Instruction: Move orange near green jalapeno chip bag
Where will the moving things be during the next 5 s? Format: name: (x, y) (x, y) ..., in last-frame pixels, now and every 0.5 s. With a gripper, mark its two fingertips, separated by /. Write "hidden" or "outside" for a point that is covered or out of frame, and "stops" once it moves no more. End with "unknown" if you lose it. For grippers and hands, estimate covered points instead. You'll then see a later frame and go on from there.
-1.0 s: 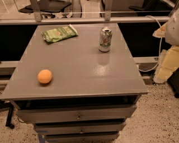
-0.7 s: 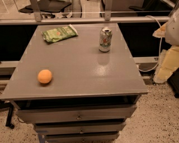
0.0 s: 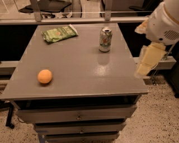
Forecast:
orange: (45, 77) (45, 77) (45, 77) (45, 77) (45, 77) (45, 77) (45, 77) (45, 77) (46, 74) (52, 67) (62, 49)
robot gripper: (138, 76)/(140, 60) (102, 74)/(104, 58) (71, 77)/(72, 62) (56, 86)/(58, 71) (48, 89)/(50, 74) (42, 88)/(45, 74) (40, 85)/(43, 73) (39, 82)/(42, 72) (40, 79)/(43, 70) (45, 71)/(48, 62) (56, 53)/(58, 44)

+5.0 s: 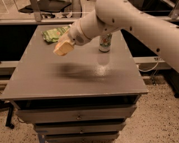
orange: (62, 49) (61, 43) (61, 38) (61, 34) (62, 32) (62, 34) (63, 35) (64, 36) (65, 36) stops
robot gripper: (56, 53)/(58, 44) (55, 47)/(58, 38) (55, 42)/(58, 33) (56, 37)/(58, 29) (57, 35)/(59, 28) (58, 37)/(60, 30) (59, 38)/(60, 32) (60, 39)/(61, 32) (61, 39)/(62, 33) (60, 44)/(62, 33) (62, 43)/(64, 31)

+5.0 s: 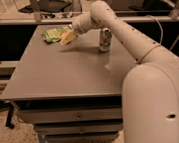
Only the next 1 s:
robot gripper: (62, 43)/(64, 31) (70, 35)/(73, 25) (83, 26)/(85, 18)

